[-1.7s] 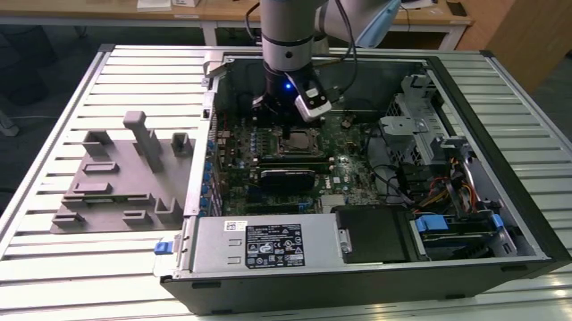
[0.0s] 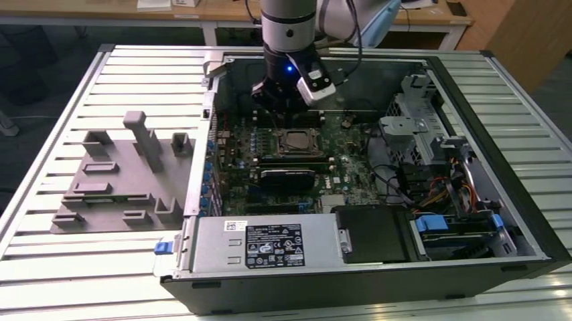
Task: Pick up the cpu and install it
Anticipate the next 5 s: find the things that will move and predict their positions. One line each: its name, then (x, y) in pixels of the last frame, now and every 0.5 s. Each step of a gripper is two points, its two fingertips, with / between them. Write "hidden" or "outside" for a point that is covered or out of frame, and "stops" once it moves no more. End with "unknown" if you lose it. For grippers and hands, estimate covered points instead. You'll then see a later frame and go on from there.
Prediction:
gripper: (289, 126)/(288, 126) (289, 126)/(289, 126) (294, 125)/(293, 125) (300, 125)/(300, 125) (302, 125)/(301, 125) (302, 124)/(301, 124) (302, 124)/(301, 124) (301, 124)/(301, 124) (299, 124)/(299, 124) (296, 124)/(296, 124) (293, 124)/(292, 124)

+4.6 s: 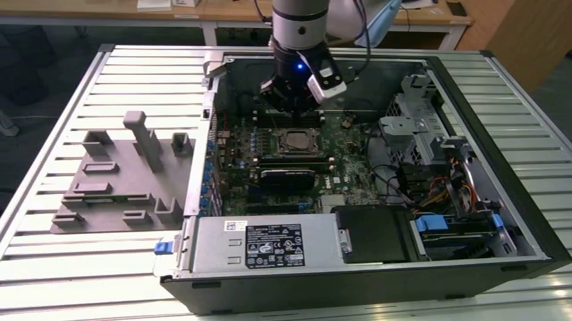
gripper: (295, 124)/(295, 124) (292, 124)/(292, 124) (288, 124)/(287, 124) (283, 124)/(283, 124) (279, 124)/(279, 124) (274, 124)/(274, 124) (270, 124)/(269, 124) (267, 125)/(267, 125) (266, 124)/(266, 124) (263, 122)/(262, 122) (261, 118)/(261, 118)

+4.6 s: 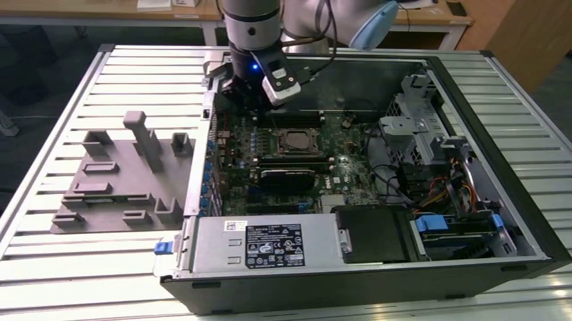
thin metal socket locking lever: (273, 120) (273, 120) (273, 120) (273, 120) (274, 120) (275, 119) (285, 121) (293, 123) stops
gripper: (262, 122)/(262, 122) (261, 117)/(261, 117) (261, 112)/(261, 112) (261, 108)/(261, 108) (261, 108)/(261, 108) (268, 108)/(268, 108) (276, 108)/(276, 108) (282, 108)/(281, 108) stops

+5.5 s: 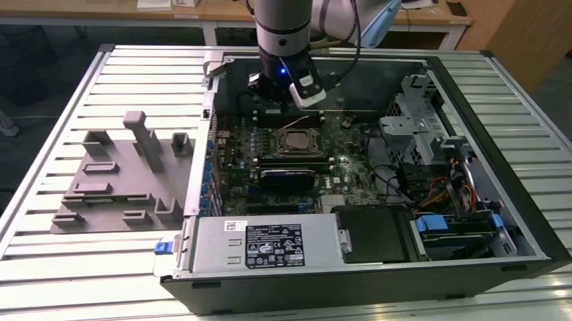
gripper: (285, 111)/(285, 111) (287, 112)/(287, 112) (288, 114)/(288, 114) (290, 116)/(290, 116) (293, 119)/(292, 119) (296, 121)/(295, 121) stops

